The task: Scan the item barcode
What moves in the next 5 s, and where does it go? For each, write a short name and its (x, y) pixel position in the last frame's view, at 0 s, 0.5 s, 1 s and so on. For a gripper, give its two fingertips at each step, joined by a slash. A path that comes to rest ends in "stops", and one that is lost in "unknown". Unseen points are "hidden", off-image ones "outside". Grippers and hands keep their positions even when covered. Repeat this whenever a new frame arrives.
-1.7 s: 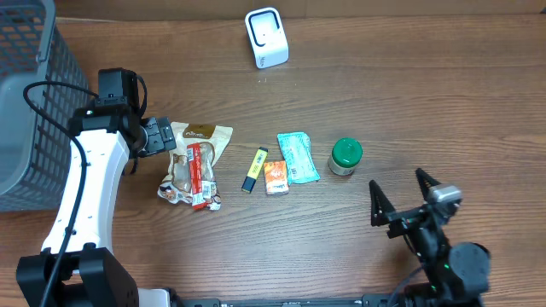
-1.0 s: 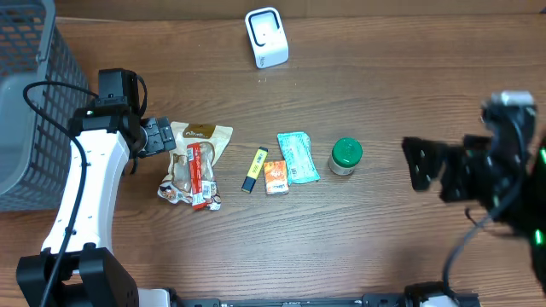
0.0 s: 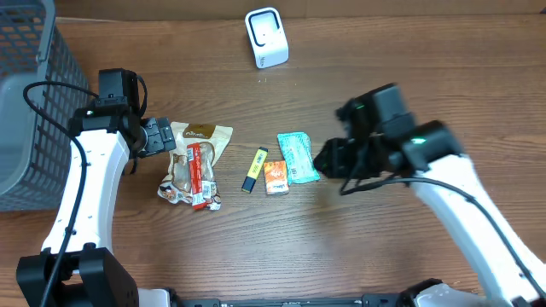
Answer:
small orange packet: (276, 177) (276, 177) (276, 177) (276, 178) (274, 182) (273, 185) (271, 180) (270, 170) (278, 160) (294, 152) (307, 157)
robot's right gripper: (314, 167)/(330, 167) (281, 182)/(297, 181) (280, 180)/(296, 180) (281, 183)/(294, 183) (280, 187)/(288, 188) (274, 188)/(284, 188) (276, 188)/(284, 188) (276, 179)/(276, 179) (280, 154)/(280, 154) (293, 149)/(293, 149) (315, 159)/(315, 159)

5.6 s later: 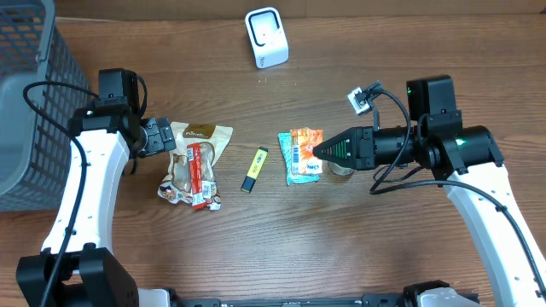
small orange packet: (306, 152) (321, 112) (305, 18) (283, 5) hidden hidden hidden hidden hidden (424, 151) (430, 145)
robot's right gripper: (316, 152)/(316, 152) (331, 117)/(331, 117) (310, 13)/(310, 13) (291, 11)/(291, 11) (272, 11)/(272, 11) (271, 24)/(271, 24) (277, 15)/(277, 15) outside (459, 93)/(463, 94) (426, 127)/(442, 131) (399, 127)/(415, 133)

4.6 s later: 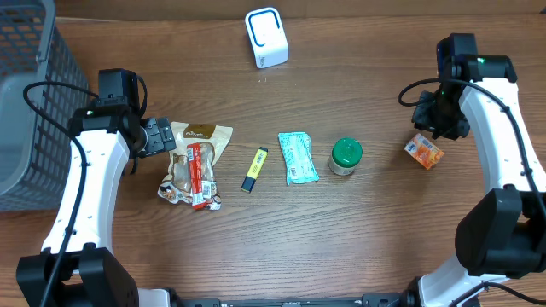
small orange packet: (424, 151) (431, 144) (432, 142) hidden (432, 142) stops
jar with green lid: (346, 157) (346, 157) (346, 157) (346, 157) (346, 157) (346, 157) (346, 157) (346, 157) (346, 157) (346, 157) (336, 172)
robot's right gripper: (422, 127)/(438, 131) (384, 132)/(402, 139) (331, 138)/(370, 142) (328, 139)/(368, 142) (327, 155)/(362, 156) (331, 156)/(362, 157) (330, 156)/(362, 156) (330, 156)/(362, 157) (331, 159)/(362, 160) (330, 159)/(361, 160) (335, 163)/(360, 164)

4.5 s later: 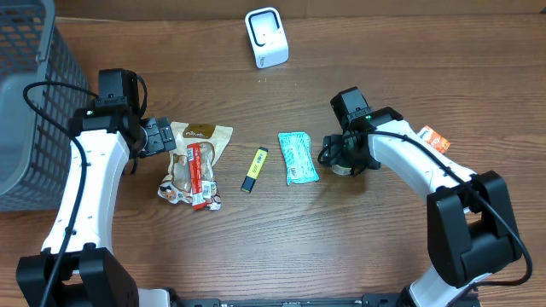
jar with green lid: (346, 157) (336, 172) (327, 186) (318, 201) (310, 206) (305, 204) (304, 198) (308, 178) (324, 141) (318, 66) (294, 36)
robot's right gripper: (330, 159)/(361, 160) (335, 163)/(360, 164) (319, 174)/(343, 177) (304, 199)/(327, 209) (296, 203)/(318, 218) (291, 198)/(311, 218) (289, 197)/(309, 218) (297, 177)/(319, 189) (311, 145)/(336, 149) (308, 61)/(336, 59) (277, 22)/(301, 18)

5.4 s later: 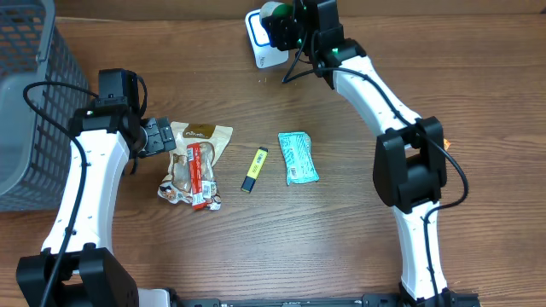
jar with green lid: (277, 15) (271, 6) (261, 14) (264, 9) (311, 11) (348, 50) (378, 114) (397, 140) (402, 141) stops
robot's right gripper: (266, 21)/(288, 16) (259, 8)/(280, 3) (252, 21)/(272, 17) (252, 13)/(273, 8) outside (360, 86)/(385, 91) (371, 145)/(397, 147) (385, 144)/(424, 149) (384, 107)/(424, 114) (317, 120)/(338, 119) (292, 138)/(313, 133)

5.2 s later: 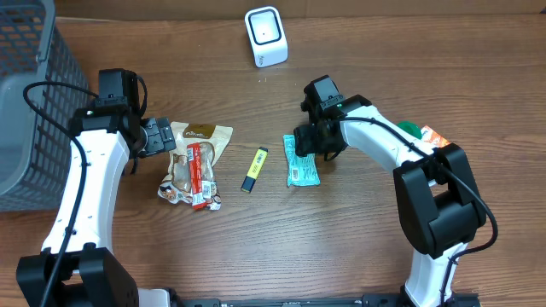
teal packet: (301, 160) (309, 171) (315, 180) stops
robot's right gripper: (300, 150)/(323, 146) (318, 168)/(343, 169) (344, 179)/(349, 179) (323, 203)/(329, 204) (292, 204)/(299, 205) (317, 171)/(333, 173) (326, 176)/(345, 178) (325, 178)/(343, 180) (326, 181)/(343, 184) (327, 182)/(338, 184) (329, 183)/(334, 184)

